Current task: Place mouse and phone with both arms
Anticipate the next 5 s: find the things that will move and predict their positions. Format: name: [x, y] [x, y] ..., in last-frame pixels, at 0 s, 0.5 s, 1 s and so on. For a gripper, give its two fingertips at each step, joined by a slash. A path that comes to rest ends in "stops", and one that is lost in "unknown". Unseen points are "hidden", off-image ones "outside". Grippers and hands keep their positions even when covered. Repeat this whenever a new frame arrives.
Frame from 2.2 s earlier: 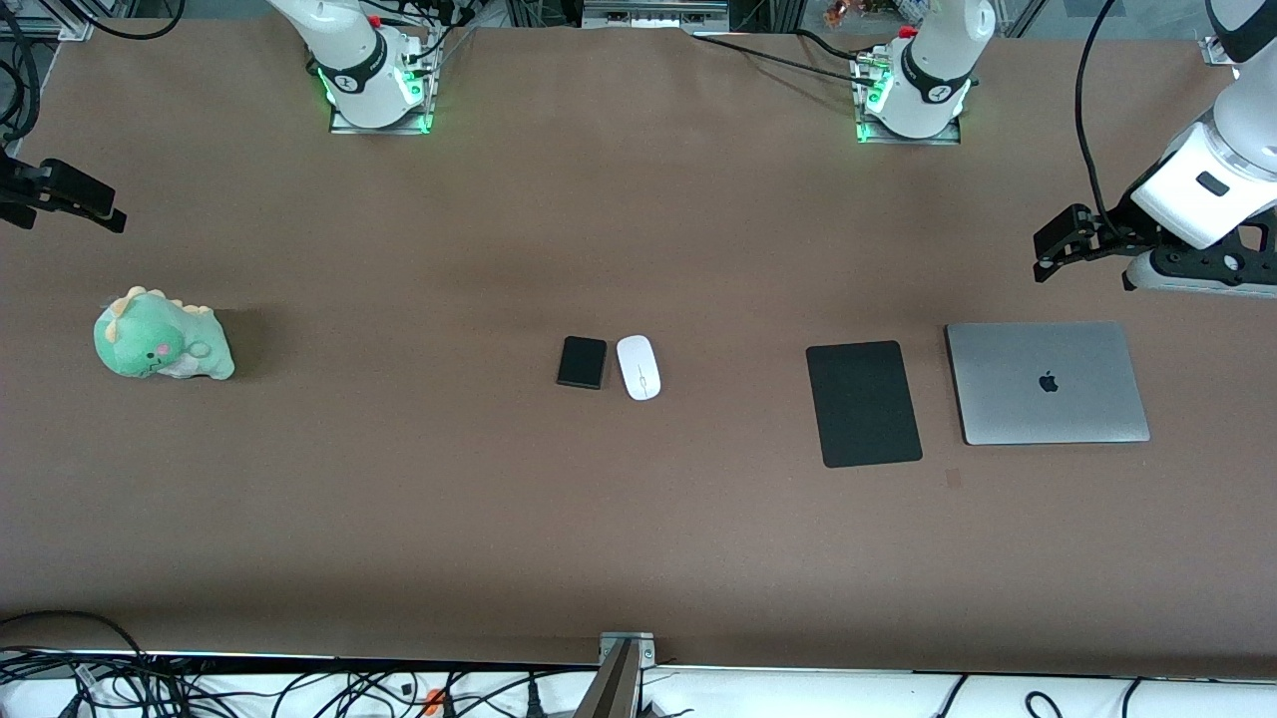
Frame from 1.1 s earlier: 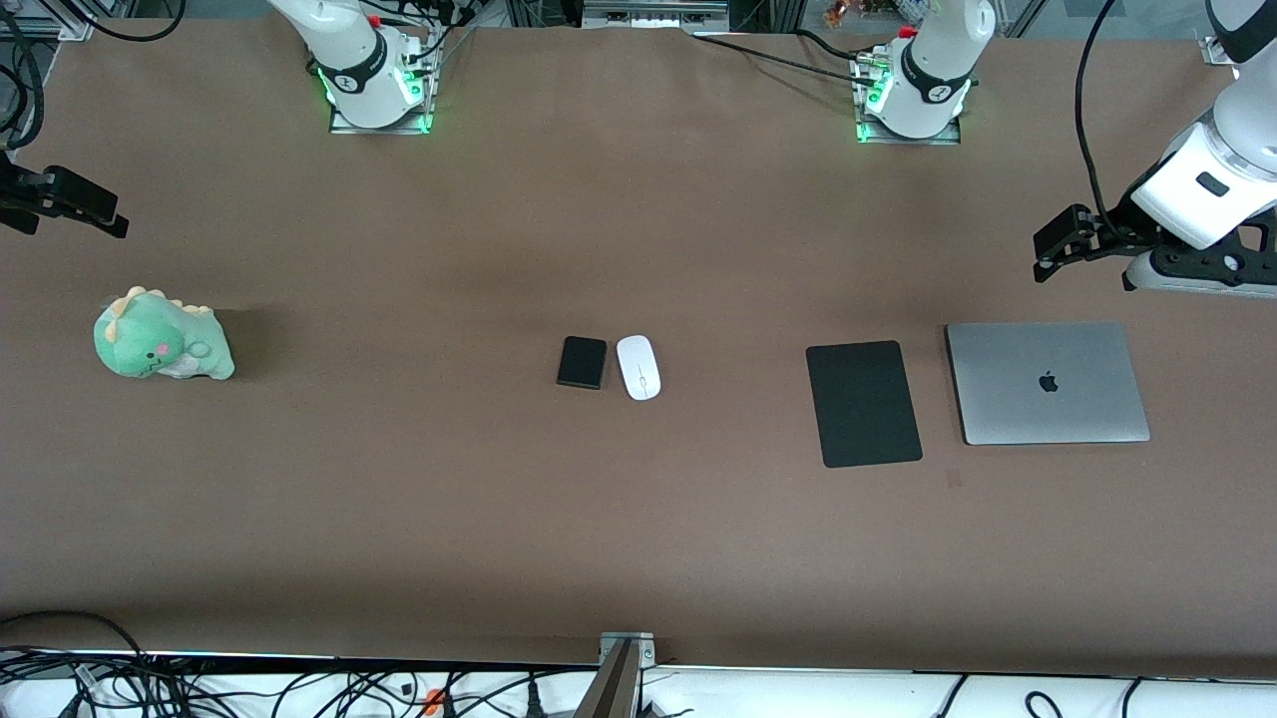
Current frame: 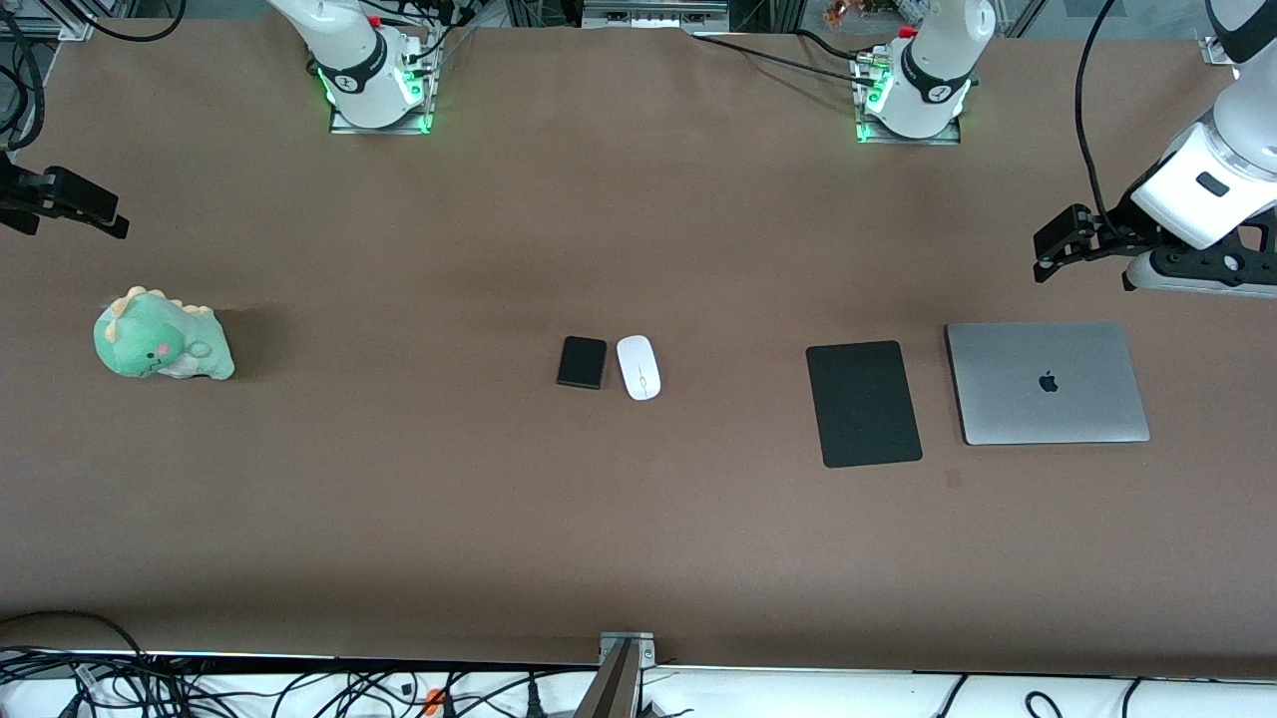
robot's left gripper: [1039, 275]/[1121, 282] [1039, 275]/[1121, 282] [1039, 275]/[1122, 282] [1039, 275]/[1122, 282] [1039, 275]/[1122, 282] [1039, 275]/[1122, 282] [1031, 274]/[1112, 282] [985, 291]/[1059, 301] [915, 286]/[985, 290] [780, 307]/[843, 298] [678, 324]/[733, 308]
robot's right gripper: [40, 227]/[122, 231] [40, 227]/[122, 231] [41, 227]/[123, 231] [41, 227]/[123, 231] [41, 227]/[123, 231] [41, 227]/[123, 231] [40, 228]/[123, 231] [41, 228]/[123, 232] [87, 242]/[166, 241] [129, 269]/[204, 267] [209, 318]/[273, 315]

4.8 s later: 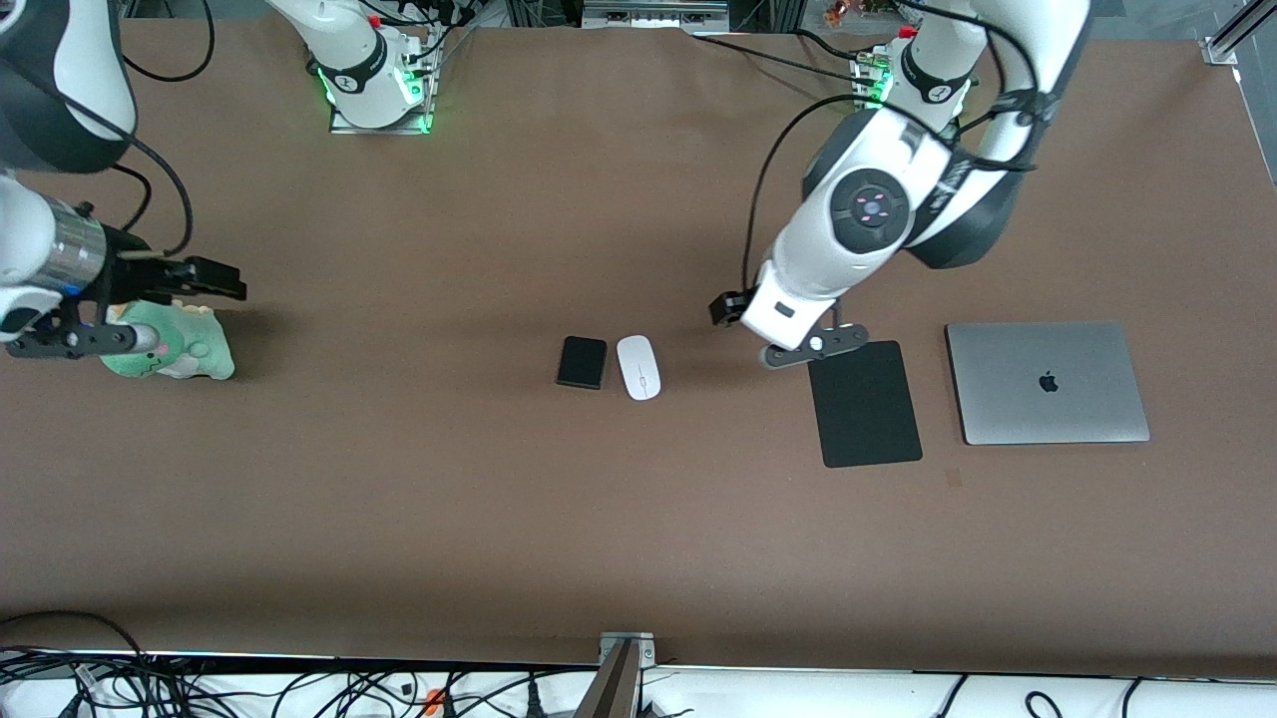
white computer mouse: [638, 367] [638, 367] [638, 367] [638, 367] [638, 367] [644, 372] [680, 407] hidden hidden [870, 401] [868, 403]
robot's left gripper: [724, 319]/[783, 305] [636, 335]/[688, 319] [616, 358]/[665, 341] [603, 357]/[651, 343] [609, 364]/[657, 350] [623, 368]/[655, 362] [675, 406]/[709, 401] [750, 396]/[785, 392] [824, 373]/[858, 370] [856, 396]/[889, 395] [846, 405]/[896, 405]
robot's right gripper: [175, 299]/[243, 294] [252, 331]/[315, 332] [276, 342]/[337, 345] [287, 344]/[347, 349] [315, 348]/[374, 355] [331, 348]/[390, 355] [340, 348]/[399, 356] [398, 358]/[455, 366] [487, 358]/[541, 365] [539, 354]/[590, 363] [552, 358]/[601, 366]

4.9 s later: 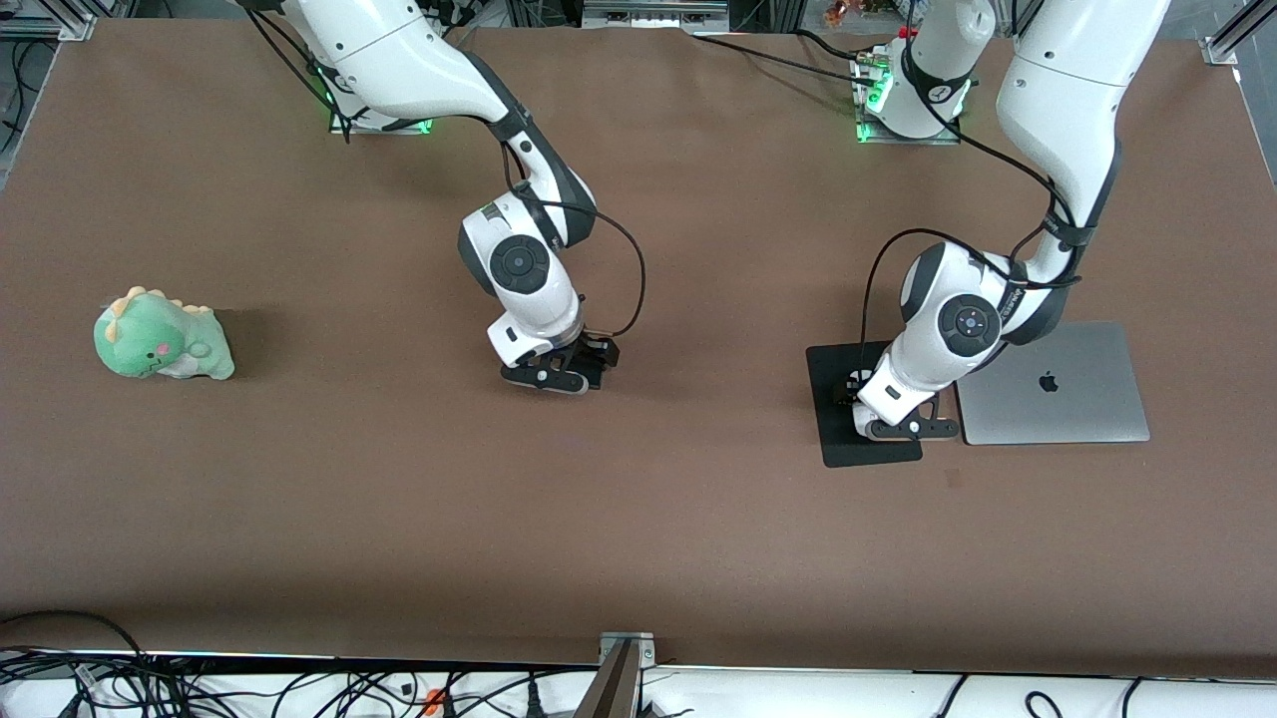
small black phone: [581, 361] [581, 361] [581, 361] [573, 366] [517, 384] [432, 385] [362, 360] [313, 348] [305, 350] [301, 354] [297, 357]
robot's left gripper: [846, 402]/[892, 402] [893, 407]/[951, 403] [1004, 300]/[1072, 299] [1054, 238]/[1134, 237] [1040, 235]/[1121, 236] stops
robot's right gripper: [552, 357]/[601, 365] [554, 363]/[603, 371] [561, 368]/[603, 375] [554, 369]/[595, 376] [494, 391]/[539, 393] [407, 395]/[453, 392] [338, 366]/[381, 364] [289, 353]/[331, 352] [275, 364]/[317, 365] [270, 363]/[321, 363] [239, 354]/[294, 355]

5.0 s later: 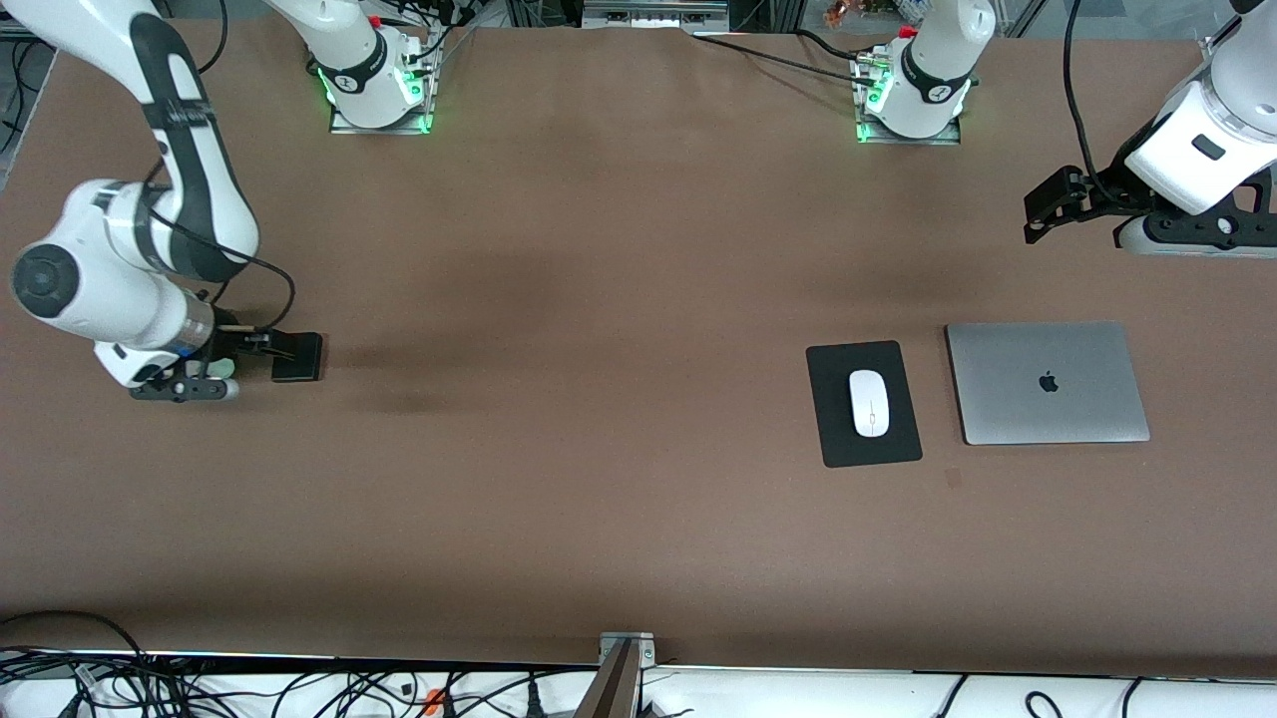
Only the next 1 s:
robot's right gripper: [238, 354]/[293, 354] [177, 307]/[240, 305] [125, 250]/[195, 246]

